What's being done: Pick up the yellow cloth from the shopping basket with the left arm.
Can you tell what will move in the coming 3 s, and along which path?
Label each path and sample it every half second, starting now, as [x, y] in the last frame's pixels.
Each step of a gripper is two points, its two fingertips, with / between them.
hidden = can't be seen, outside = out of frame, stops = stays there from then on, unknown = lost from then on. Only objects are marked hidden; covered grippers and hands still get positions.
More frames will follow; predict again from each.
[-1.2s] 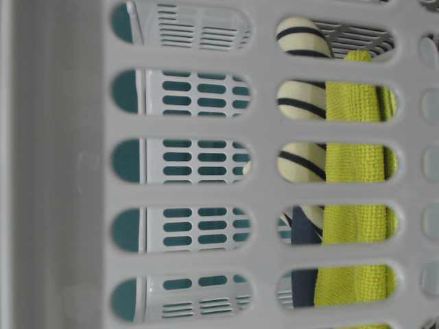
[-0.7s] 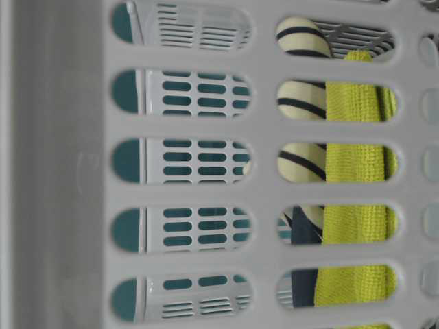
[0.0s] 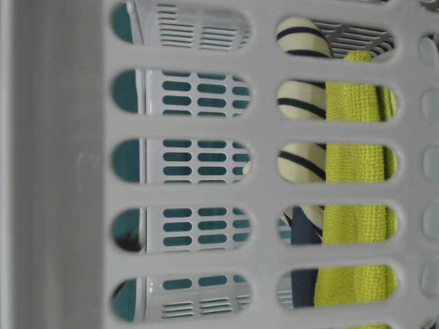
yellow cloth: [358, 195] [359, 196] [285, 200] [189, 205] [110, 209] hidden hidden
black gripper: [142, 245]/[141, 264] [346, 191]/[346, 215] outside outside outside outside outside

